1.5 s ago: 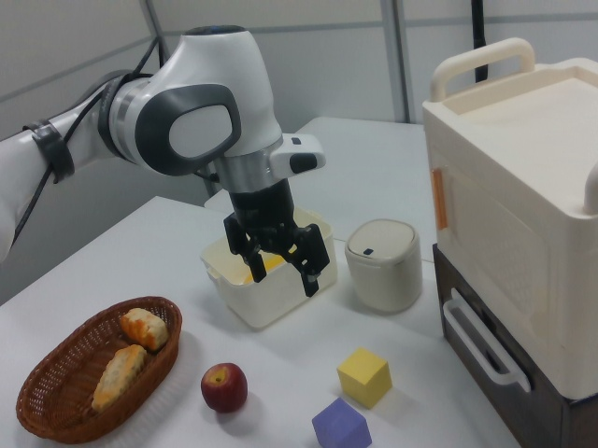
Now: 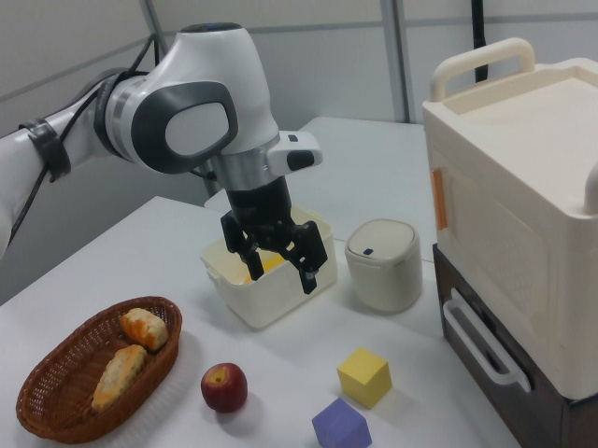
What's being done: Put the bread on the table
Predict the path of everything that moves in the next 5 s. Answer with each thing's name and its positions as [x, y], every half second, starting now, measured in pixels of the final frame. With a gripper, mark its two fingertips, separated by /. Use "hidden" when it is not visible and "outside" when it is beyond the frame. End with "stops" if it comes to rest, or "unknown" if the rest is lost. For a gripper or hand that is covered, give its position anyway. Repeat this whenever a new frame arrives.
gripper: [309, 290]/[262, 278] [310, 291]/[261, 279] [310, 291]/[261, 280] [310, 291]/[261, 280] [308, 292]/[260, 281] [291, 286]/[242, 277] [228, 271]/[181, 271] [182, 282]/[136, 288] [162, 305]/[119, 315] [163, 314]/[124, 325] [148, 324]/[141, 326]

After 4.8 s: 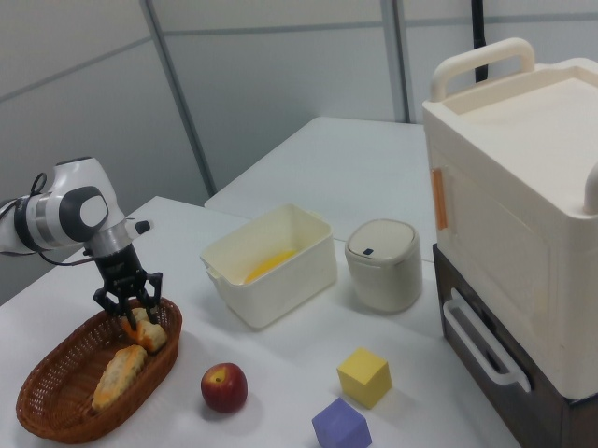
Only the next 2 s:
short golden bread roll: [144, 329] [126, 320] [159, 314] [200, 309] [249, 441]
gripper: [154, 322]/[136, 328] [132, 316]/[126, 318] [130, 289]/[125, 289] [201, 300]/[195, 299] [254, 314]/[210, 307]

